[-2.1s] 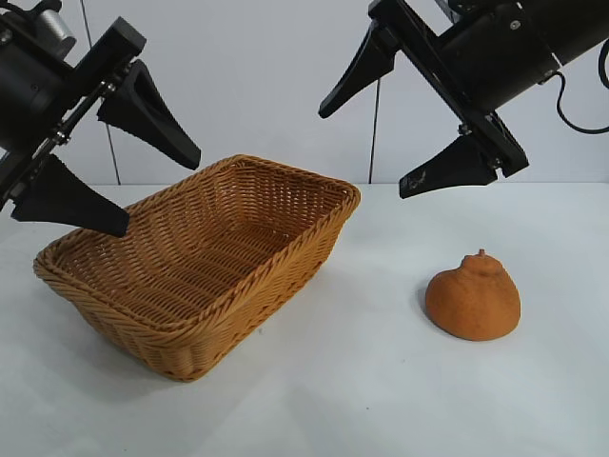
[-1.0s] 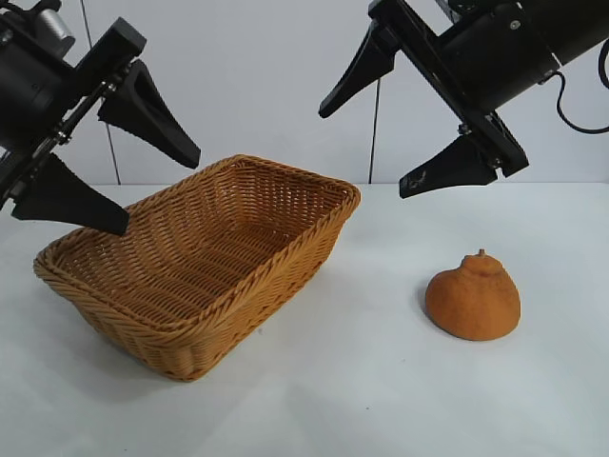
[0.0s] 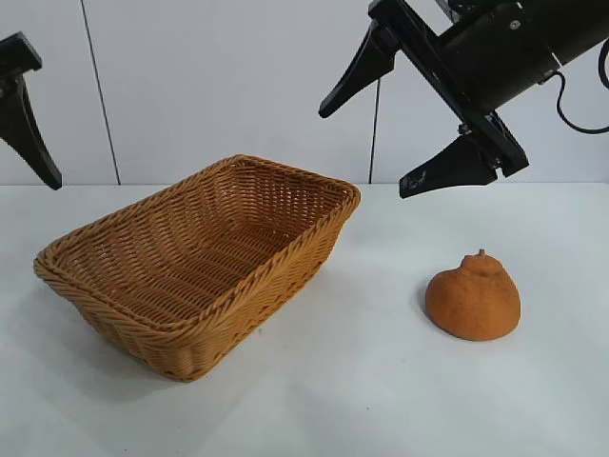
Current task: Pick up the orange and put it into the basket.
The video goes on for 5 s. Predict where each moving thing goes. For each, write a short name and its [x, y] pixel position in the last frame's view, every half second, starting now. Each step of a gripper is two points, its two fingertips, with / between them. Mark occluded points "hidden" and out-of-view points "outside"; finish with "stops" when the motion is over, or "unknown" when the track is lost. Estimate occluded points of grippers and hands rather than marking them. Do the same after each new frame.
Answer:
woven wicker basket: [197, 265] [197, 265] [197, 265] [197, 265] [215, 247] [219, 250] [266, 286] [270, 289] stops
robot's left gripper: outside/[45, 226] [57, 310]/[117, 267] [90, 347]/[137, 309] [111, 343]/[119, 337] [75, 252]/[84, 249] [115, 272]/[123, 270] [139, 300]/[156, 295] [89, 211]/[143, 203] outside outside outside

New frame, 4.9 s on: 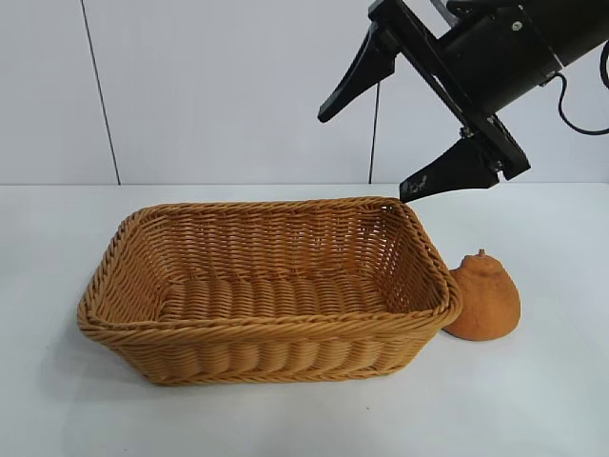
orange with knobby top: [473, 298] [473, 298] [473, 298] [473, 298] [479, 290] [500, 181] [348, 140] [290, 246] [289, 282] stops
robot's right gripper: [337, 147]/[386, 194] [361, 124]/[416, 160] [470, 188]/[535, 200] [456, 289]/[517, 306] [497, 267]/[500, 267] [471, 160]/[473, 161] [290, 188]/[293, 189] [281, 283]/[297, 286] [280, 190]/[336, 193] [435, 129]/[490, 125] [541, 120]/[598, 125]

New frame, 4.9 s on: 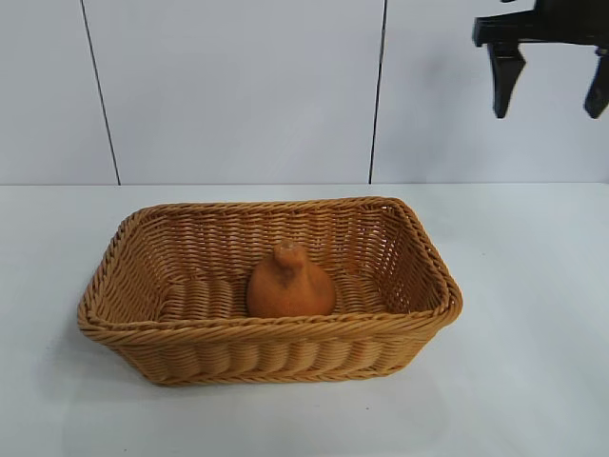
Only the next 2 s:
robot's right gripper: [544, 121]/[601, 125] outside outside outside outside

